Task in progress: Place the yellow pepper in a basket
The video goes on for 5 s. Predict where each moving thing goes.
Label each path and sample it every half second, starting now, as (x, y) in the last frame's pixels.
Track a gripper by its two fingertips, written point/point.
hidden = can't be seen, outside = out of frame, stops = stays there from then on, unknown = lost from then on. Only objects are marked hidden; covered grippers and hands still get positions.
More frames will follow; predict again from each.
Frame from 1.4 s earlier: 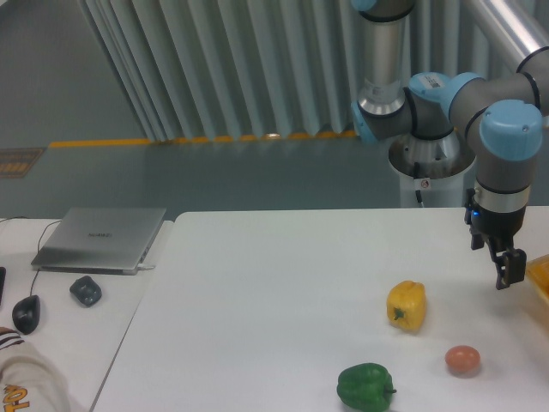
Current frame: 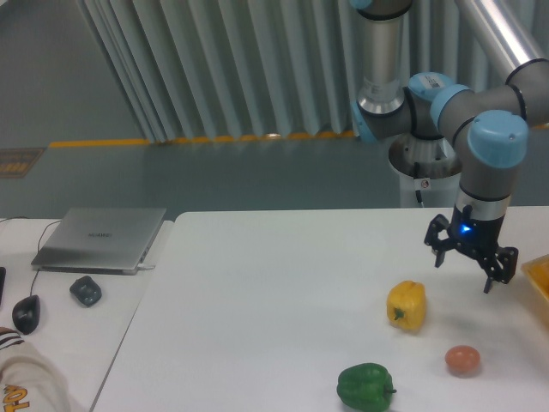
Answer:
yellow bell pepper: (407, 306) (407, 306) (407, 306) (407, 306) (407, 306) (407, 306) (411, 303) (429, 293) (453, 283) hidden hidden
gripper: (487, 287)/(440, 267) (455, 287)/(409, 269) (439, 290)/(395, 274) (435, 298)/(392, 281) (431, 304)/(390, 287) (429, 306)/(389, 289) (420, 307)/(398, 297) (420, 301)/(405, 294) (459, 284)/(444, 274) (545, 279)/(530, 267) outside

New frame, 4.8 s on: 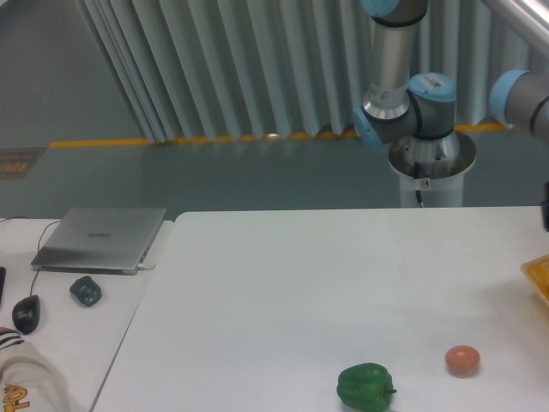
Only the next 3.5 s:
gripper: outside outside outside outside outside outside outside (531, 288)/(499, 255)

